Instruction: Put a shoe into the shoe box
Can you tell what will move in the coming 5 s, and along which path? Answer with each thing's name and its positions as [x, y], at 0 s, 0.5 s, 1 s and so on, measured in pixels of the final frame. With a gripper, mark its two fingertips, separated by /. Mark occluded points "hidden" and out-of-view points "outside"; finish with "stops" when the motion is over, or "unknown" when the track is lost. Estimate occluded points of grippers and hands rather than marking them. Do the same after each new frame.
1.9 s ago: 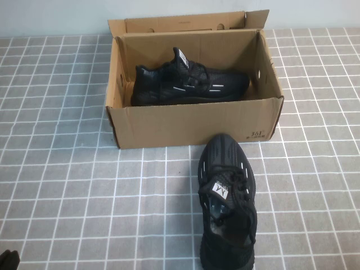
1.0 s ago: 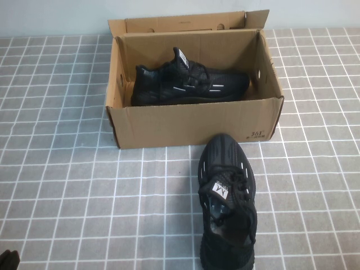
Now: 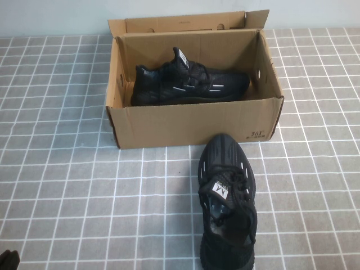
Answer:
black sneaker: [227, 204] [227, 204] [227, 204] [227, 204] [227, 204] [227, 204] [228, 204] [235, 200] [250, 188] [255, 179] [245, 175]
robot's left gripper: [10, 257]/[10, 257] [10, 257]/[10, 257] [10, 257]/[10, 257] [10, 257]/[10, 257] [10, 257]/[10, 257] [10, 257]/[10, 257] [10, 257]/[10, 257] [10, 257]/[10, 257] [10, 257]/[10, 257] [10, 257]/[10, 257] outside
robot's right gripper: outside outside outside [274, 193]/[274, 193] [208, 205]/[225, 179] [228, 192]/[245, 162] [223, 191]/[237, 168] [244, 182]/[245, 181] [267, 127]/[268, 126] [253, 121]/[254, 120] [246, 128]/[247, 127]

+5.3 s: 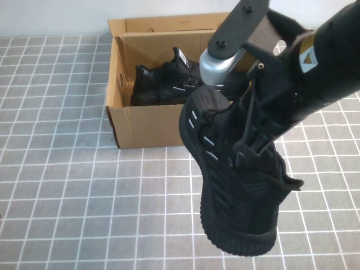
black sneaker: [235, 172] [243, 138] [245, 106] [246, 74] [246, 51] [237, 64] [228, 78] [220, 71] [213, 64] [205, 57] [198, 58]
robot's left gripper: outside [47, 169]/[47, 169] [109, 90]/[109, 90] [143, 55]/[143, 55] [153, 22]/[155, 25] [170, 18]/[177, 43] [198, 46]/[201, 71] [215, 66]/[216, 89] [209, 80]/[209, 82] [196, 48]/[196, 49] [188, 37]/[188, 38]
robot's right gripper: [237, 124]/[238, 123] [239, 96]/[240, 95] [291, 25]/[292, 24] [252, 16]/[253, 16] [232, 14]/[232, 13] [206, 46]/[206, 45] [206, 47]/[206, 46] [209, 50]/[209, 49] [209, 54]/[211, 44] outside [359, 78]/[359, 77]

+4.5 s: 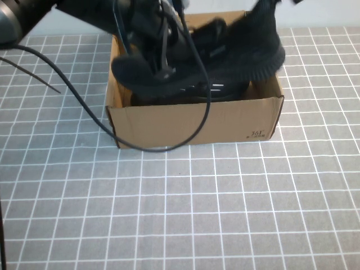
black sneaker: [205, 57] [198, 58] [197, 65] [198, 75] [199, 87] [197, 96] [197, 97] [197, 98] [196, 101] stops
robot's left gripper: [196, 48]/[196, 49] [188, 37]/[188, 38] [190, 59]/[191, 60] [195, 75]/[195, 77] [199, 86]/[199, 87] [201, 98]/[201, 99] [202, 103]/[202, 104] [202, 103]/[202, 104] [198, 57]/[205, 77] [194, 23]/[203, 35] outside
robot's right gripper: outside [359, 78]/[359, 77] outside outside outside outside outside outside outside outside outside

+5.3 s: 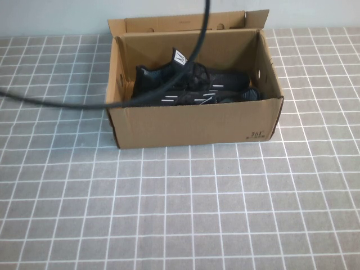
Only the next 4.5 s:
robot's left gripper: outside [32, 59]/[32, 59] outside [37, 239]/[37, 239] [41, 244]/[41, 244] [41, 244]/[41, 244] [41, 244]/[41, 244] [41, 244]/[41, 244] [41, 244]/[41, 244] [9, 222]/[9, 222]

